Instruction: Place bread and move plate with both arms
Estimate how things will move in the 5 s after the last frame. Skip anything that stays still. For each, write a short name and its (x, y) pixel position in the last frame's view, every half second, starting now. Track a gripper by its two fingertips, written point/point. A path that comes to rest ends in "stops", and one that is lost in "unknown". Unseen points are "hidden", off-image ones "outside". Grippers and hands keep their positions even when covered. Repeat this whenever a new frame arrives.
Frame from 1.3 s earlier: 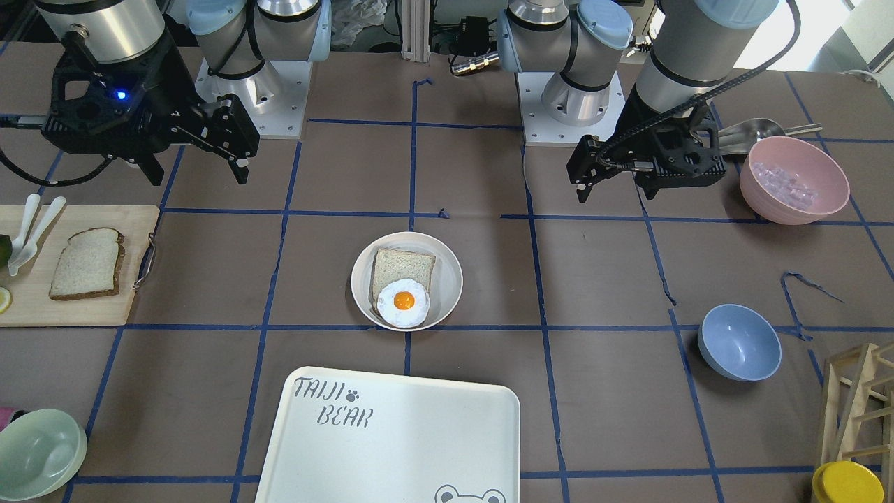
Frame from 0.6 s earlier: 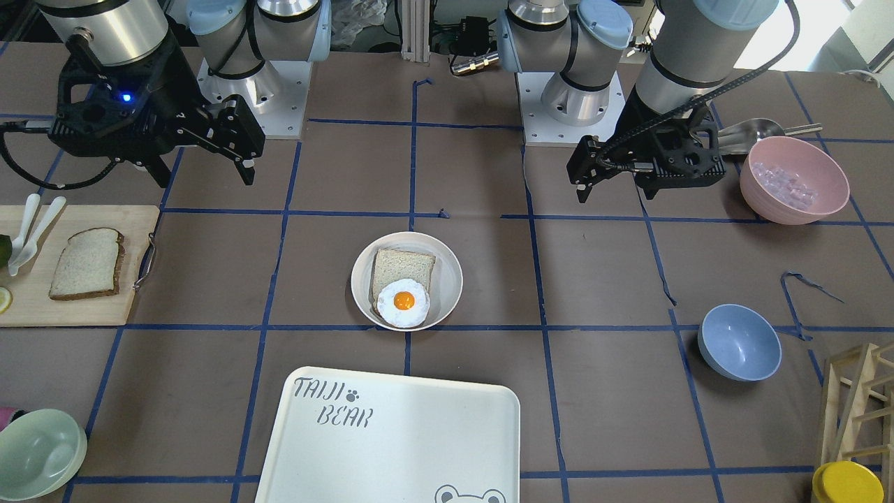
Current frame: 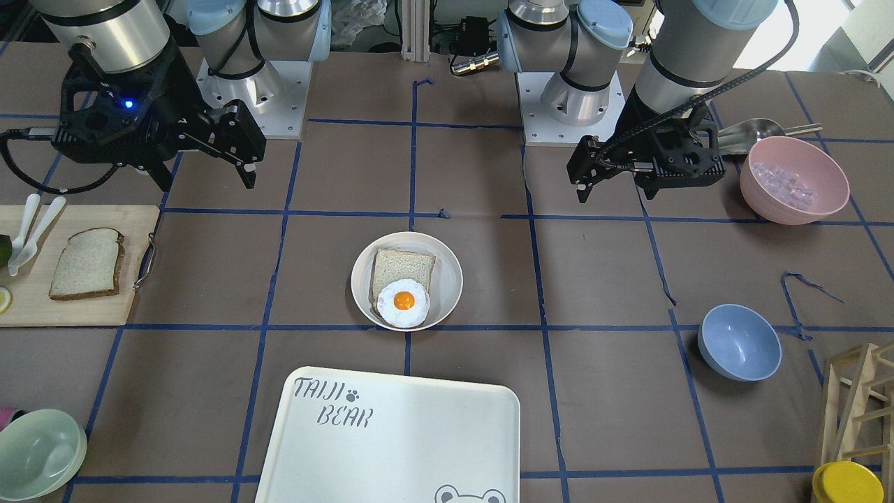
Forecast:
robot's right gripper: (249, 181)/(173, 183) (249, 183)/(173, 185) (249, 186)/(174, 188) (239, 183)/(162, 183) (191, 213)/(117, 205) (135, 253)/(71, 241) (119, 268)/(85, 264) (110, 266)/(85, 264) (120, 261)/(96, 259) (124, 259)/(101, 257) (119, 256)/(111, 256)

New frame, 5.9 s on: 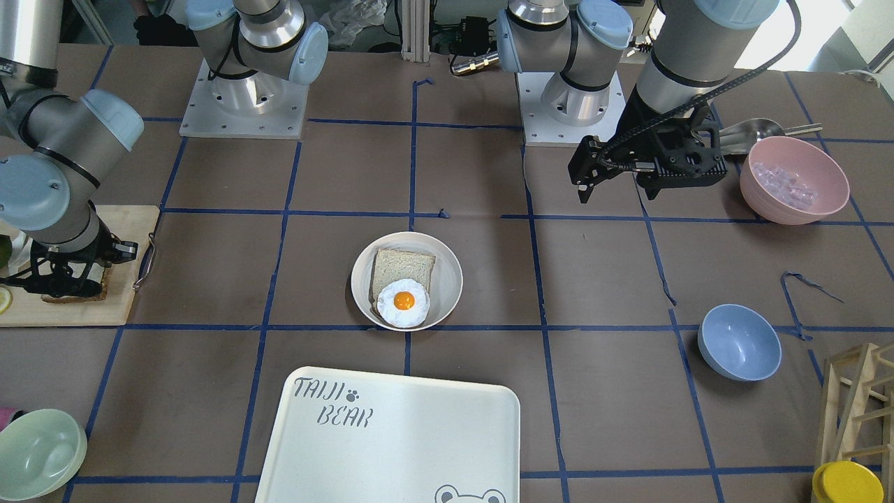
bread slice with brown crust: (80, 268) (85, 283) (139, 286) (229, 279) (318, 273) (357, 272) (376, 274) (391, 277) (399, 281) (407, 285) (409, 282)
robot's right gripper: (106, 259)/(106, 259) (97, 259)/(97, 259) (92, 261)/(92, 261) (155, 262)/(155, 262) (314, 242)/(314, 242) (394, 237)/(394, 237) (398, 240)/(397, 240) (396, 240)/(396, 240) (396, 243)/(396, 243) (416, 251)/(398, 249) (428, 253)/(376, 254)

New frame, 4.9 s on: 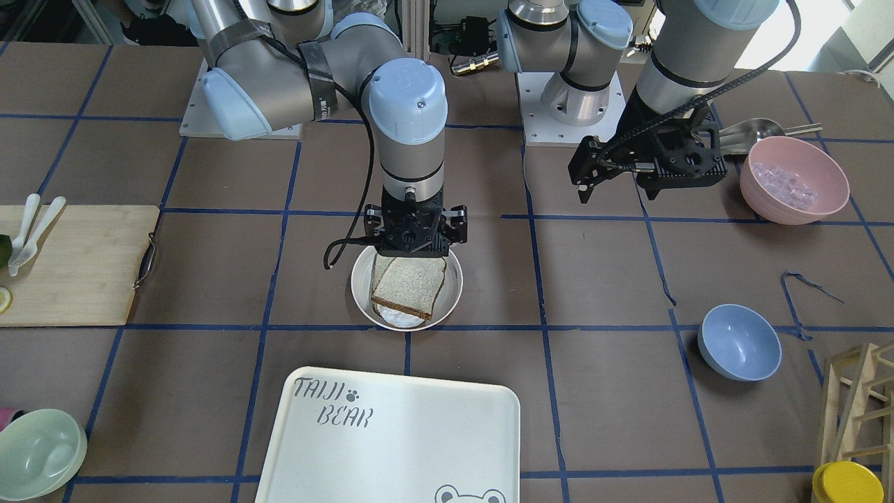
round white plate: (407, 281) (407, 281) (407, 281) (407, 281) (407, 281) (407, 281) (407, 281) (407, 281) (408, 283) (410, 285) (411, 298)
fried egg: (404, 303) (404, 303) (404, 303) (404, 303) (404, 303) (404, 303) (404, 303) (404, 303) (405, 306) (406, 308) (407, 323)
robot's left gripper: (645, 195)/(584, 199) (645, 194)/(584, 198) (640, 204)/(581, 209) (623, 231)/(565, 233) (578, 265)/(525, 263) (518, 279)/(484, 274) (496, 290)/(465, 284) (481, 292)/(454, 287) (475, 291)/(451, 286) (464, 288)/(462, 287) (467, 291)/(465, 291)
robot's right gripper: (439, 250)/(394, 249) (349, 252)/(285, 256) (266, 196)/(188, 202) (256, 200)/(176, 205) (253, 205)/(172, 209) (255, 207)/(174, 211) (253, 207)/(172, 211) (253, 206)/(172, 210) stops

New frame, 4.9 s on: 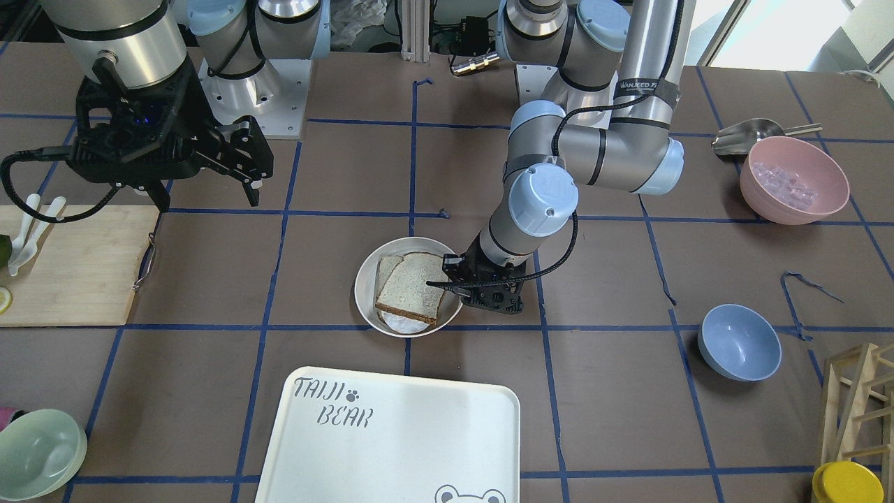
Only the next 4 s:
bread slice with brown crust: (412, 288) (415, 327) (417, 366) (418, 403) (414, 426) (410, 450) (408, 460) stops
round white plate: (411, 286) (411, 328) (412, 370) (411, 409) (406, 432) (400, 455) (398, 465) stops
pale bread slice: (405, 284) (405, 323) (404, 363) (403, 401) (399, 427) (396, 453) (394, 464) stops
fried egg: (407, 310) (408, 356) (409, 401) (411, 440) hidden hidden hidden hidden hidden
robot's left gripper: (465, 289)/(464, 288) (472, 297)/(470, 296) (486, 334)/(485, 334) (481, 411)/(479, 411) (467, 462)/(465, 462) (465, 465)/(462, 465) (508, 457)/(473, 459) (615, 387)/(553, 395) (685, 278)/(617, 286)

